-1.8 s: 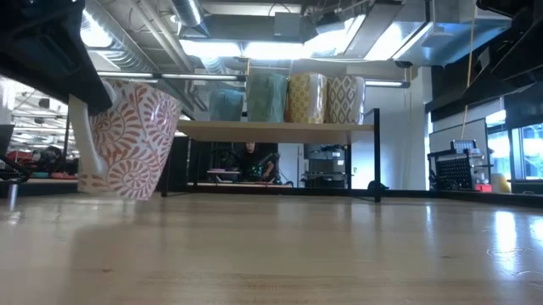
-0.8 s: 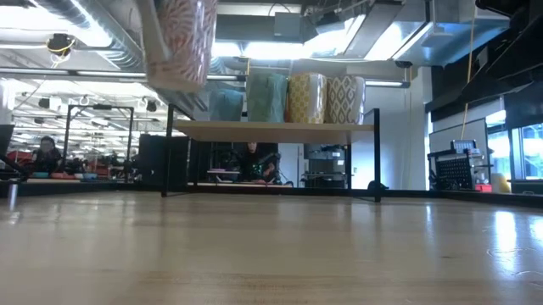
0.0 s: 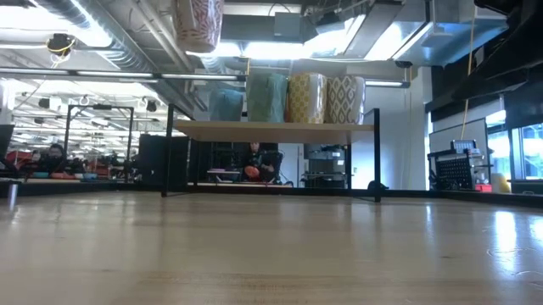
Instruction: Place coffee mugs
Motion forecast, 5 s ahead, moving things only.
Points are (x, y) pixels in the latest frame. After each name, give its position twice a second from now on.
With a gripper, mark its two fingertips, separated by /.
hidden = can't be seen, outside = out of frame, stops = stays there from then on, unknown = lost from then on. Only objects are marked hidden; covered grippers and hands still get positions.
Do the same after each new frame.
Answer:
white mug with red leaf pattern: (199, 10) (195, 26) (203, 52) (209, 71) (213, 89) (217, 95) stops
robot's left gripper: outside (182, 4)/(187, 2) (195, 34)/(199, 32) (208, 59)/(212, 57) (210, 75)/(214, 74) (214, 80)/(218, 78) (210, 80)/(221, 76) (211, 81)/(222, 77) (209, 78)/(223, 74) (211, 62)/(223, 57) (213, 30)/(223, 17)
robot's right gripper: (480, 74)/(457, 96) (459, 72)/(445, 91) (453, 71)/(442, 91) (448, 70)/(440, 90) (449, 71)/(441, 91) (450, 72)/(441, 92) (450, 72)/(441, 92) (453, 73)/(443, 93) (453, 73)/(444, 93) (457, 75)/(446, 96) (456, 68)/(445, 91)

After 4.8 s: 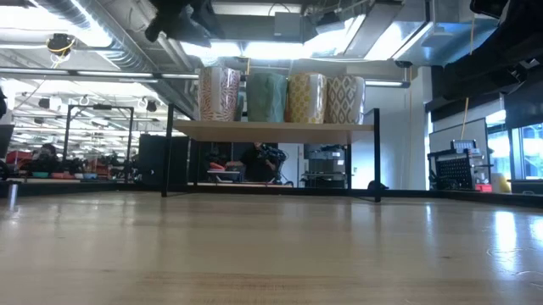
robot's left gripper: (213, 48)/(225, 40) outside outside outside outside (124, 13)/(123, 13) (124, 36)/(124, 36) (127, 42)/(127, 42) (134, 69)/(134, 69) stops
robot's right gripper: (457, 75)/(446, 96) (459, 41)/(444, 73) outside/(404, 12) outside/(388, 2) (396, 25)/(396, 28) (415, 22)/(414, 24) (426, 46)/(424, 48) (418, 62)/(416, 64) (419, 70)/(418, 72) (422, 83)/(421, 85) (423, 85)/(421, 87)

